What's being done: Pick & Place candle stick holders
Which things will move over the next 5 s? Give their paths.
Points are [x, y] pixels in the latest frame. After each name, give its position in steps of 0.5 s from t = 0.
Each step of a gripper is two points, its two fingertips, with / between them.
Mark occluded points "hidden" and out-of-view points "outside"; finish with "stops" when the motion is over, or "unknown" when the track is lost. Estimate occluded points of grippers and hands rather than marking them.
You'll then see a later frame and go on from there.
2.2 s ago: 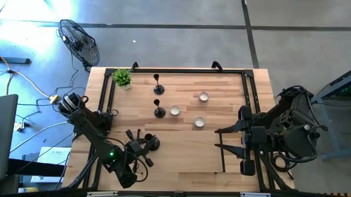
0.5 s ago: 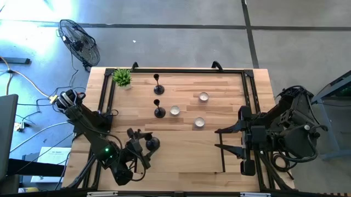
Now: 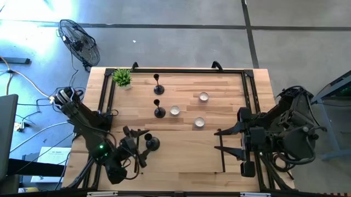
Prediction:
robot's left gripper: [151, 130]/[158, 144] [150, 129]/[157, 142] [150, 129]/[158, 142] [153, 131]/[160, 146] [155, 133]/[161, 150] [151, 128]/[158, 145] [120, 84]/[130, 99] [114, 62]/[127, 76] [101, 40]/[113, 58] [114, 26]/[127, 47] [129, 45]/[132, 65]
robot's right gripper: [215, 146]/[215, 135] [215, 147]/[215, 135] [215, 146]/[214, 135] [215, 146]/[214, 135] [214, 144]/[215, 133] [214, 136]/[216, 125] [220, 110]/[225, 100] [217, 82]/[221, 71] [214, 79]/[219, 69] [220, 71]/[226, 63] [228, 68]/[233, 60]

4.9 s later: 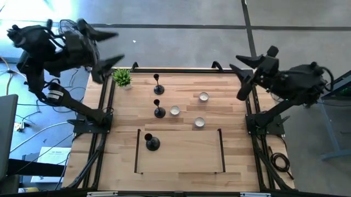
robot's left gripper: [123, 37]/[129, 58] [144, 54]/[144, 69] [141, 51]/[144, 60] [148, 54]/[153, 60] [157, 59]/[159, 69] [168, 73]/[168, 86] [175, 85]/[173, 96] [176, 90]/[175, 101] [182, 103]/[181, 114] [174, 106]/[173, 117] [177, 96]/[174, 108]
robot's right gripper: [229, 65]/[235, 58] [225, 72]/[230, 64] [225, 75]/[230, 68] [226, 76]/[231, 69] [227, 76]/[232, 69] [225, 76]/[229, 69] [221, 80]/[226, 73] [221, 84]/[224, 77] [220, 93]/[223, 86] [219, 91]/[223, 85] [220, 105]/[222, 97]

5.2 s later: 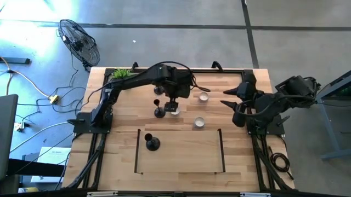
small silver tealight candle holder: [175, 111] [175, 111] [175, 111] [175, 111] [175, 111] [175, 111] [175, 111] [175, 111] [176, 110] [178, 108] [172, 82]
robot's left gripper: [178, 94]/[176, 105] [178, 90]/[179, 100] [179, 93]/[181, 103] [174, 98]/[177, 107] [173, 104]/[176, 114] [172, 106]/[175, 116] [173, 108]/[176, 118] [174, 107]/[175, 114] [173, 108]/[174, 112] [174, 98]/[175, 102] [169, 75]/[170, 80]
robot's right gripper: [220, 101]/[223, 93] [219, 96]/[221, 89] [216, 92]/[219, 85] [217, 92]/[219, 84] [216, 94]/[219, 87] [215, 95]/[218, 87] [214, 96]/[216, 88] [214, 96]/[216, 88] [214, 96]/[216, 88] [213, 100]/[214, 92] [244, 83]/[241, 75]

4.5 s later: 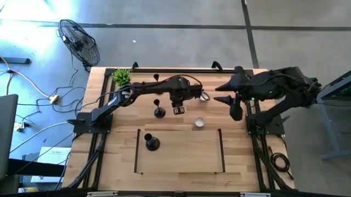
small silver tealight candle holder: [178, 108] [172, 82] [168, 61] [173, 62] [175, 63] [180, 66] [185, 70] stops
robot's left gripper: [174, 98]/[175, 102] [169, 75]/[170, 80] [169, 57]/[171, 63] [174, 57]/[177, 63] [174, 58]/[177, 64] [180, 67]/[181, 73] [186, 67]/[187, 72] [191, 68]/[191, 73] stops
robot's right gripper: [213, 100]/[214, 92] [244, 83]/[241, 75] [247, 63]/[249, 57] [234, 78]/[236, 69] [216, 94]/[219, 77] [195, 95]/[201, 78] [192, 84]/[198, 70] [188, 81]/[193, 67] [187, 79]/[192, 64] [185, 81]/[189, 67] [182, 82]/[185, 71]

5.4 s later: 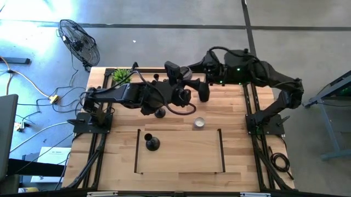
small silver tealight candle holder: [184, 74] [182, 74] [180, 74] [179, 75] [181, 76] [191, 77] [195, 78] [196, 79] stops
robot's left gripper: [189, 66]/[189, 74] [188, 59]/[189, 71] [186, 57]/[188, 69] [187, 58]/[189, 69] [187, 58]/[189, 69] [187, 58]/[189, 69] [187, 60]/[188, 71] [186, 60]/[188, 71] [181, 51]/[185, 63] [178, 48]/[182, 59] [171, 47]/[175, 58]
robot's right gripper: [181, 83]/[184, 71] [184, 80]/[187, 69] [192, 76]/[195, 66] [192, 75]/[193, 68] [192, 78]/[194, 71] [196, 79]/[197, 71] [203, 77]/[205, 70] [205, 79]/[207, 73] [205, 79]/[207, 71] [203, 86]/[204, 69] [201, 87]/[202, 68]

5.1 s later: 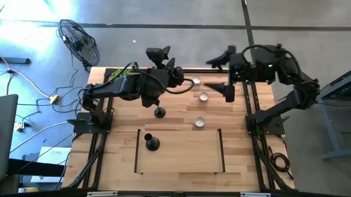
robot's left gripper: [169, 46]/[173, 57] [157, 43]/[165, 57] [157, 54]/[162, 69] [155, 62]/[158, 76] stops
robot's right gripper: [204, 83]/[206, 62] [219, 59]/[230, 45] [203, 79]/[210, 66] [199, 88]/[205, 76] [204, 94]/[209, 83] [202, 101]/[207, 91] [201, 100]/[206, 90] [200, 101]/[205, 91] [201, 103]/[206, 94] [201, 102]/[206, 95] [203, 98]/[207, 89]

